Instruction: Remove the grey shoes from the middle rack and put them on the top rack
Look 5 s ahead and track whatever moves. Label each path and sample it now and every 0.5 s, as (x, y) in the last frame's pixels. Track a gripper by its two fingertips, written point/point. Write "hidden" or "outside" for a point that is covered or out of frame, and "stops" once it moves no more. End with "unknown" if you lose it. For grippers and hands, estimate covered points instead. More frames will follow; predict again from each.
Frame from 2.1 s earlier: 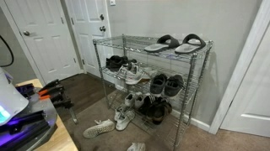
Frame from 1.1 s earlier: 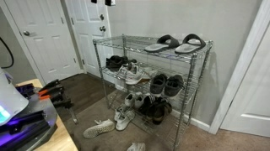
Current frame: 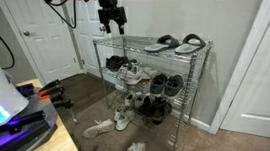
gripper: (122, 34)/(110, 33) (122, 34)/(110, 34) (118, 49)/(109, 48) (121, 58)/(114, 56) (123, 60)/(116, 58) (122, 60)/(116, 58) (117, 65)/(113, 62) (119, 65)/(116, 62) (126, 67)/(123, 63) (125, 67)/(121, 63) (123, 69)/(120, 66)

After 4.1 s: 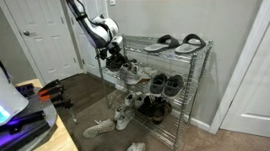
gripper: (127, 67)/(124, 63) (124, 68)/(120, 64) (124, 69)/(120, 66) (127, 70)/(124, 66) (130, 73)/(127, 68) (130, 73)/(126, 69) (129, 70)/(126, 67) (130, 67)/(126, 64) (129, 69)/(125, 66) (131, 74)/(126, 70) (130, 76)/(126, 72)

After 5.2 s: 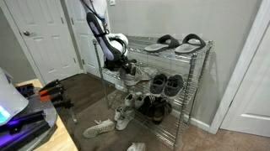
pair of light grey sneakers: (136, 75) (134, 76) (132, 77) (130, 78) (122, 79) (112, 79) (110, 76) (110, 74) (112, 70) (116, 57) (113, 47)
gripper: (130, 75)/(127, 72) (129, 74)/(128, 73) (129, 75)/(128, 74) (124, 76)/(123, 75) (113, 78)/(112, 77) (100, 76)/(100, 75) (98, 71)/(97, 71) (97, 70)/(97, 69) (100, 70)/(100, 70) (103, 56)/(103, 56) (99, 42)/(99, 43)

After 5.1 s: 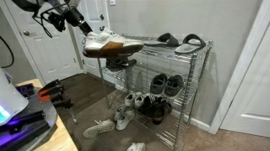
pair of light grey sneakers: (111, 45) (108, 37) (105, 28) (107, 18) (116, 21) (127, 25) (130, 31) (131, 37) stops
gripper: (98, 41)/(98, 42) (93, 38)/(93, 39) (89, 22)/(89, 23) (90, 14)/(90, 15) (106, 17)/(106, 18) (119, 22)/(118, 22) (122, 29)/(122, 29) (125, 31)/(123, 30) (122, 26)/(117, 26) (116, 18)/(111, 19) (114, 12)/(109, 15)

